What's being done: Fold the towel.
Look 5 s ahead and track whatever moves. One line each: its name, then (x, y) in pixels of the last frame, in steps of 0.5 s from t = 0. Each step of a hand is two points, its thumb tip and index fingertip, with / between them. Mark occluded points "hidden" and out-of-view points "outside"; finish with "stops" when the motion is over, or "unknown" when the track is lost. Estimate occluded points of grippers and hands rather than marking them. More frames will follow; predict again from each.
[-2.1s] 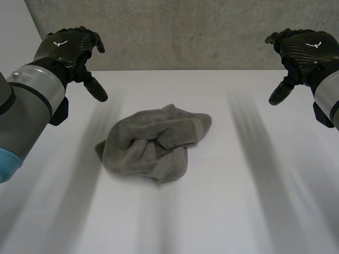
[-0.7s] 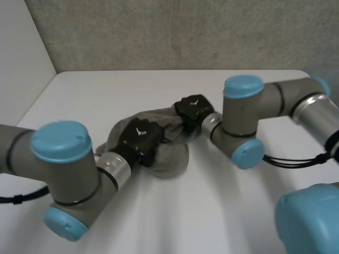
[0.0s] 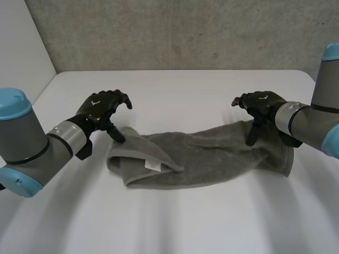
gray towel: (199, 156) (192, 157) (193, 153) (191, 147) (185, 147) (177, 148) (173, 149) (170, 150) (167, 151) (167, 151) (165, 150)
left robot hand: (122, 141)/(130, 107) (120, 163)/(139, 120) (142, 164)/(158, 146) (121, 153)/(135, 131) (110, 153)/(124, 126) (103, 157)/(115, 123) (106, 168)/(118, 132) (111, 179)/(124, 143) (117, 191)/(131, 154) (117, 180)/(126, 155) (111, 159)/(116, 145)
right robot hand: (249, 143)/(233, 105) (271, 198)/(236, 149) (281, 195)/(252, 153) (279, 185)/(252, 145) (273, 166)/(254, 136) (268, 143)/(258, 126) (266, 141)/(258, 127) (265, 145)/(257, 131) (263, 149)/(256, 134) (262, 149)/(254, 135) (260, 148)/(251, 134)

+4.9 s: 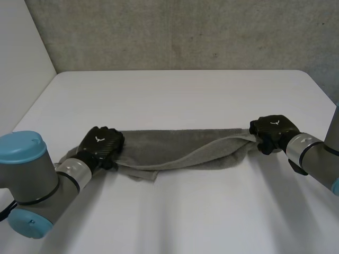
gray towel: (167, 151) (155, 149) (162, 160) (170, 169) (170, 168) (168, 166) (167, 161) (166, 139) (166, 117) (165, 115) (166, 128)
left robot hand: (115, 168)/(120, 153) (95, 125)/(102, 111) (96, 138)/(102, 125) (100, 158)/(106, 145) (98, 157)/(104, 144) (97, 156)/(103, 143) (96, 151)/(103, 138) (99, 129)/(106, 116) (102, 107)/(108, 95) (105, 112)/(110, 101) (108, 136)/(113, 125)
right robot hand: (262, 149)/(253, 134) (252, 143)/(243, 130) (237, 177)/(222, 152) (232, 209)/(209, 181) (233, 209)/(211, 186) (232, 200)/(216, 181) (232, 186)/(220, 171) (235, 152)/(224, 140) (237, 119)/(227, 109) (241, 121)/(230, 109) (246, 148)/(233, 130)

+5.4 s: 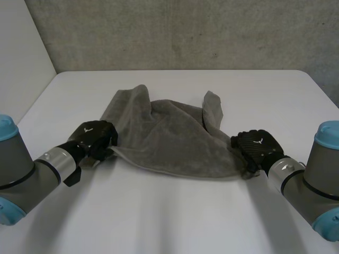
gray towel: (166, 138) (165, 138) (163, 135) (160, 132) (167, 132) (172, 130) (178, 115) (183, 86) (183, 62) (185, 85) (187, 108)
left robot hand: (110, 155)/(114, 144) (103, 151)/(108, 142) (101, 151)/(106, 142) (99, 151)/(104, 142) (109, 164)/(114, 150) (106, 166)/(111, 154) (78, 121)/(85, 112) (46, 59)/(56, 47) outside outside (96, 145)/(100, 136)
right robot hand: (249, 170)/(235, 147) (249, 182)/(235, 152) (250, 166)/(240, 144) (252, 149)/(245, 136) (269, 139)/(263, 127) (281, 133)/(275, 121) (297, 104)/(291, 89) (314, 64)/(308, 45) outside outside (281, 132)/(274, 122)

